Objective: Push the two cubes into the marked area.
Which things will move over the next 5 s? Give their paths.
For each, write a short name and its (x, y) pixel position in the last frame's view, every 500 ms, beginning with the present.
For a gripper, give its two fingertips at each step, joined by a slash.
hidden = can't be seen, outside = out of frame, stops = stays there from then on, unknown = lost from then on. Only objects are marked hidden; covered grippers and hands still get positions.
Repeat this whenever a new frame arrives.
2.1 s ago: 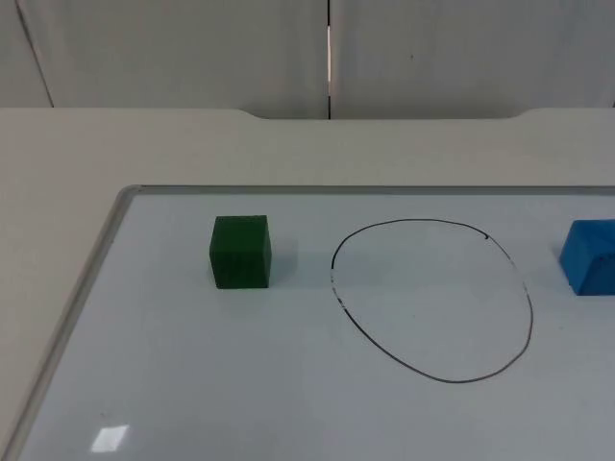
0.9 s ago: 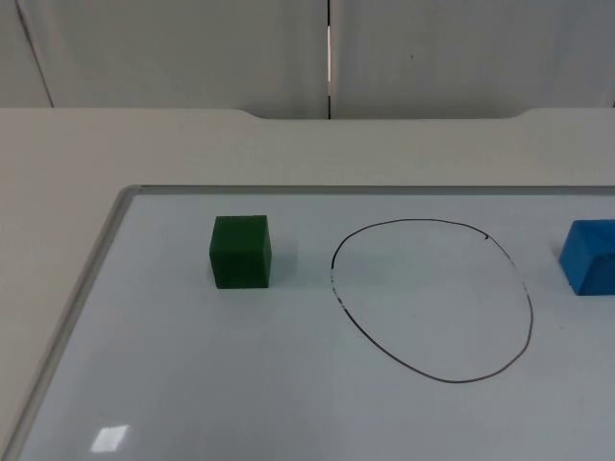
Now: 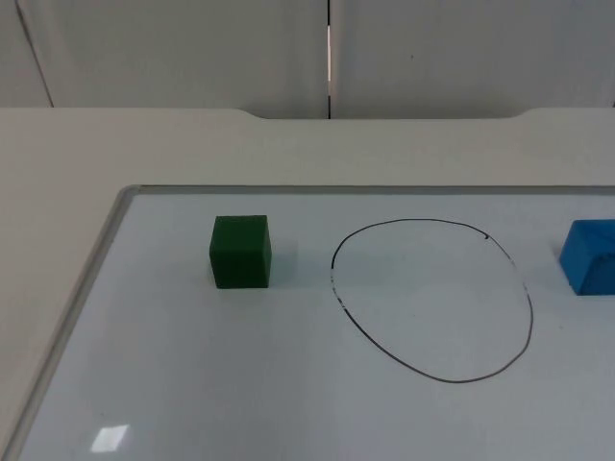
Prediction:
green cube: (240, 252) (240, 252) (240, 252) (240, 252) (240, 252) (240, 252) (240, 252) (248, 253) (259, 255) (269, 256) (295, 261)
robot's left gripper: outside outside (11, 92)/(46, 79) (76, 149)/(89, 144) (143, 192)/(144, 192) (167, 216)/(167, 216) (179, 244)/(179, 244) (214, 251)/(214, 251) (239, 258)/(239, 258) (242, 255)/(242, 254) (267, 261)/(267, 261)

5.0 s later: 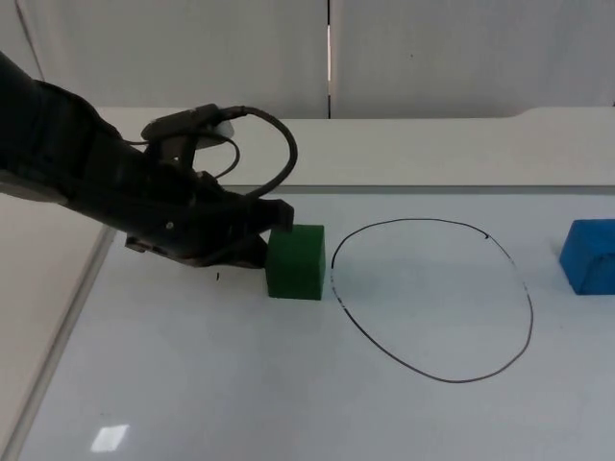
green cube: (295, 261) (308, 263) (312, 264) (331, 267) (348, 270) (360, 270) (375, 270) (389, 270) stops
robot's left gripper: (267, 261)/(267, 261) (280, 263)/(280, 263) (284, 259)/(284, 259) (305, 267)/(305, 267) (315, 272)/(315, 272) (345, 284)/(345, 284) (352, 270)/(352, 270) (362, 275)/(362, 275) (322, 244)/(322, 244) (195, 81)/(195, 81) outside

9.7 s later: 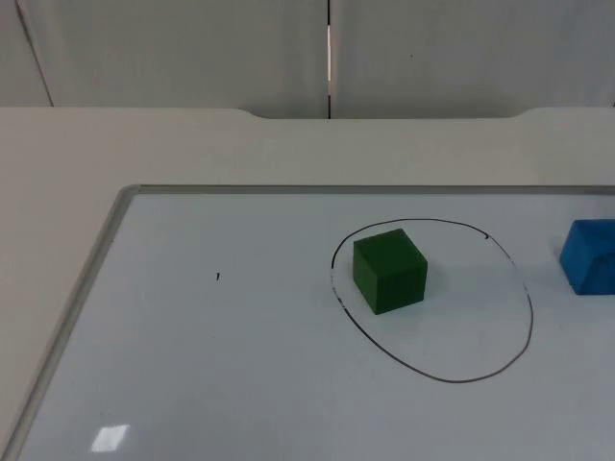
blue cube: (599, 257) (599, 257) (599, 257) (592, 257) (590, 257) (588, 258) (578, 258) (567, 259) (544, 260) (521, 262) (498, 264)
robot's right gripper: outside outside outside outside outside outside outside outside outside (595, 256)/(595, 256) (563, 251)/(563, 251)

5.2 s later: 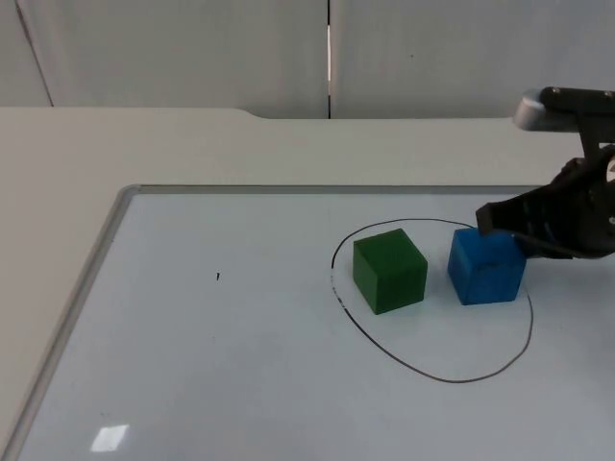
blue cube: (487, 265) (478, 266) stops
robot's right gripper: (560, 249)/(561, 249) (548, 270)/(548, 270) (548, 274)/(548, 274) outside outside outside stops

